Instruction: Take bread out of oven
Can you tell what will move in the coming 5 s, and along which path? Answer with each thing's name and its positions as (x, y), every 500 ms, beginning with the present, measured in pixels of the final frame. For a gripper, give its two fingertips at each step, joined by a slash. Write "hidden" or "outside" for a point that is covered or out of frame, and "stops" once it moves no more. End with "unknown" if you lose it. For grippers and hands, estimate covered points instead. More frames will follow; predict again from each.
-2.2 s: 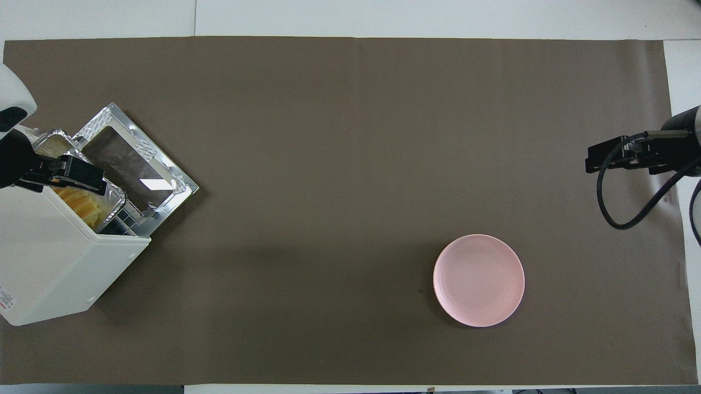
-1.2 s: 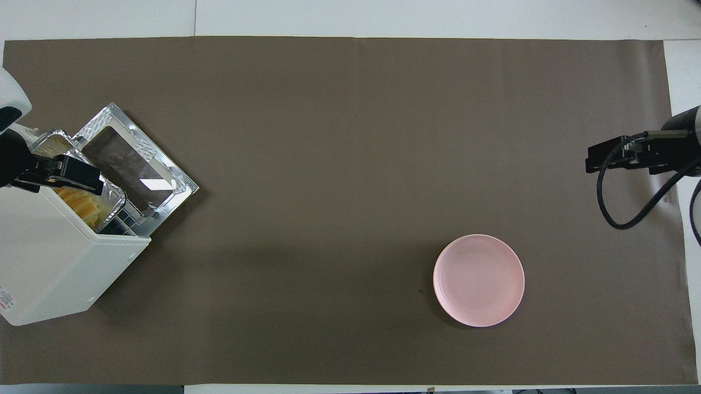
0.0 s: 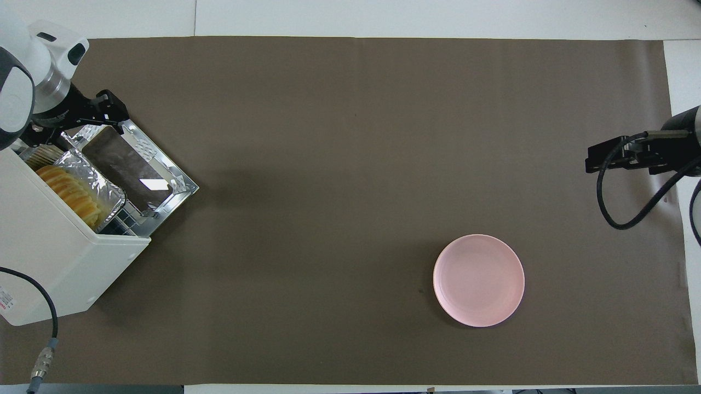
foil tray: (72, 184) (72, 184) (72, 184) (72, 184) (73, 183) (122, 173) (211, 169) (312, 188) (363, 202) (372, 212) (379, 220)
yellow ridged bread: (69, 195) (69, 195) (69, 195) (69, 195) (71, 194) (123, 179) (213, 171) (309, 189) (352, 206) (359, 214) (366, 220)
robot's left gripper: (108, 120)/(59, 141) (114, 138)/(74, 164) (117, 144)/(80, 168) (114, 153)/(90, 168) (100, 168)/(99, 168) (147, 141)/(147, 142) (259, 146)/(259, 146) (361, 170)/(361, 170) (390, 186)/(389, 186) (407, 211)/(406, 211) (404, 220)/(404, 220)
robot's right gripper: (654, 168)/(594, 167) (654, 168)/(594, 167) (654, 168)/(594, 167) (654, 168)/(594, 167) (654, 168)/(594, 167) (654, 168)/(594, 167) (654, 168)/(594, 167) (654, 168)/(594, 167) (654, 168)/(594, 167) (654, 169)/(594, 168) (665, 182)/(604, 179)

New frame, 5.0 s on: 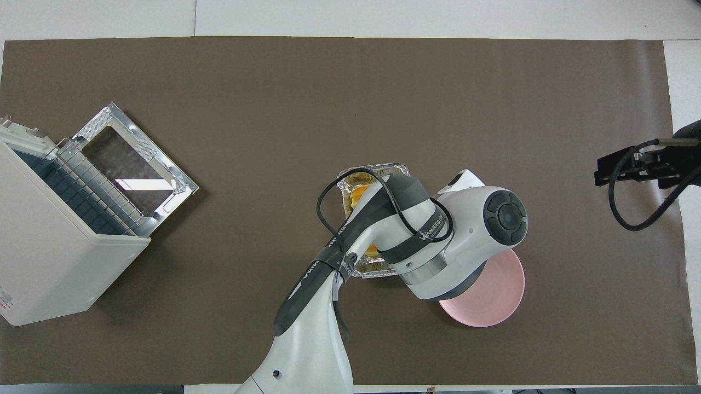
foil tray: (379, 220) (378, 221) (378, 222) (378, 224) (378, 224) (378, 224) (378, 224) (377, 224) (388, 215) (449, 189) (493, 182)
yellow ridged bread: (366, 220) (365, 222) (365, 223) (366, 224) (366, 224) (366, 224) (366, 224) (365, 224) (377, 216) (435, 190) (477, 183)
robot's left gripper: (404, 220)/(404, 220) (404, 220)/(403, 220) (407, 219)/(399, 220) (402, 177)/(361, 188) (265, 128)/(216, 149) (93, 166)/(34, 179) (114, 198)/(55, 205) stops
robot's right gripper: (665, 182)/(604, 179) (629, 168)/(571, 168) (608, 176)/(551, 177) (603, 180)/(548, 180) (550, 185)/(500, 189) (453, 197)/(409, 200) (430, 211)/(392, 207) (418, 217)/(397, 214) (411, 211)/(410, 211) (488, 178)/(487, 178) (524, 179)/(523, 179)

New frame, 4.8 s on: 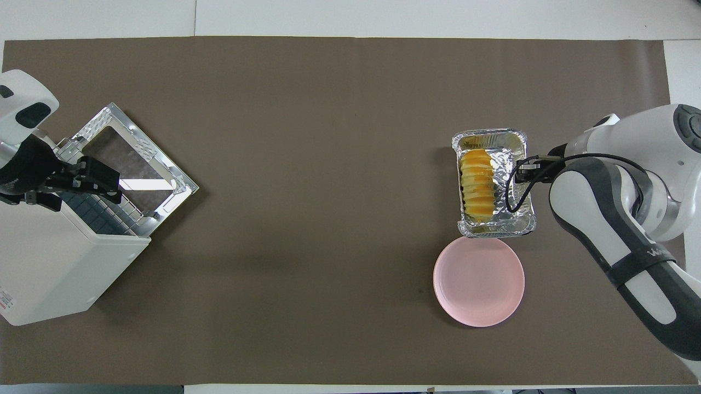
yellow ridged bread: (478, 184) (475, 181) (474, 181) (472, 181) (472, 181) (472, 181) (472, 181) (474, 179) (482, 182) (494, 246) (482, 289)
robot's left gripper: (114, 196)/(57, 204) (114, 196)/(57, 204) (114, 196)/(57, 204) (114, 196)/(57, 204) (114, 196)/(57, 204) (114, 196)/(57, 204) (114, 196)/(57, 204) (114, 196)/(57, 204) (114, 196)/(57, 204) (113, 188)/(56, 196) (92, 180)/(29, 183)
robot's right gripper: (525, 178)/(524, 178) (523, 174)/(522, 174) (521, 176)/(520, 175) (533, 171)/(509, 168) (525, 169)/(487, 162) (507, 183)/(472, 178) (498, 187)/(472, 183) (487, 185)/(484, 184) (508, 183)/(505, 182) (505, 255)/(502, 254) (493, 294)/(490, 294)

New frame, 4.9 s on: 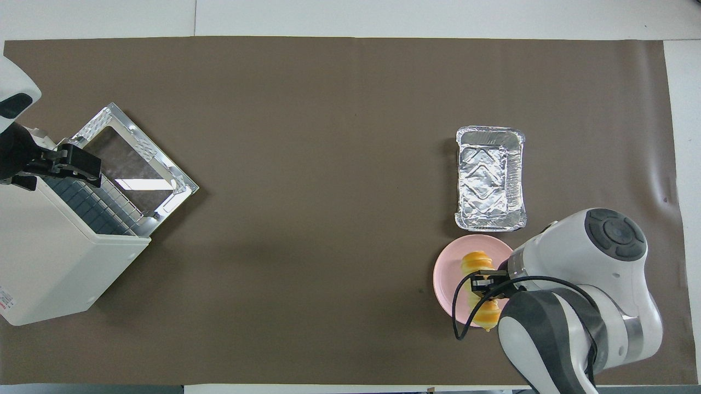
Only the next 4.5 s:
yellow ridged bread: (482, 290) (480, 284) (477, 274) stops
robot's right gripper: (493, 293)/(490, 293) (491, 288)/(489, 288) (488, 278)/(485, 278) (520, 257)/(491, 252) (622, 239)/(567, 229) (683, 217)/(618, 213) (690, 188)/(625, 184) outside/(644, 190) outside/(652, 190) outside/(657, 188)

